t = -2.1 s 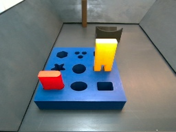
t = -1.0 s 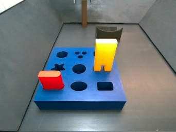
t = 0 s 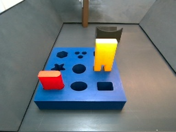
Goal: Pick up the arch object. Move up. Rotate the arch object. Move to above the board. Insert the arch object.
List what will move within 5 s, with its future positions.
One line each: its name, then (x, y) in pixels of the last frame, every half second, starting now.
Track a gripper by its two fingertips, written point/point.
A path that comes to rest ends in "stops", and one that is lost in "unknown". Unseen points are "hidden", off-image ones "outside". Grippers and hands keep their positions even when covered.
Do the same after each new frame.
brown arch peg: (85, 13) (85, 14) (85, 13) (84, 9) (82, 5) (81, 4) (80, 4) (79, 4) (78, 10) (79, 20) (79, 25)
gripper: (88, 7)/(82, 8) (88, 7)/(81, 8) (88, 6)/(82, 6) outside outside outside outside outside outside (82, 14)/(74, 14) (88, 17)/(70, 17)

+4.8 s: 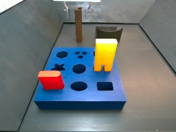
brown arch peg: (79, 25) (79, 25) (79, 25) (79, 25) (79, 25) (79, 25) (79, 25) (76, 23) (72, 21) (69, 19) (60, 11)
gripper: (86, 18)/(71, 18) (87, 9)/(69, 9) (87, 1)/(68, 1) (86, 3)/(69, 1) (83, 3)/outside (80, 4)/outside (77, 4)/outside (76, 12)/(77, 6) (77, 22)/(78, 18) (68, 18)/(70, 15) (56, 5)/(59, 2)

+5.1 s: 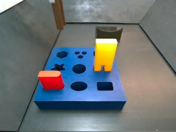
brown arch peg: (59, 9) (58, 2) (75, 1) (93, 1) (91, 1) (87, 1) (90, 4) (99, 17) (100, 30) (107, 32) (101, 33)
gripper: (55, 2)/outside outside outside outside outside outside outside (110, 7)/(96, 6) (108, 24)/(95, 23) (114, 25)/(102, 25) (108, 27)/(96, 27)

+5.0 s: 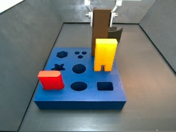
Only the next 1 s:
brown arch peg: (101, 33) (103, 37) (101, 44)
gripper: (108, 27)/(96, 27) (111, 28)/(100, 28) (107, 40)/(96, 40)

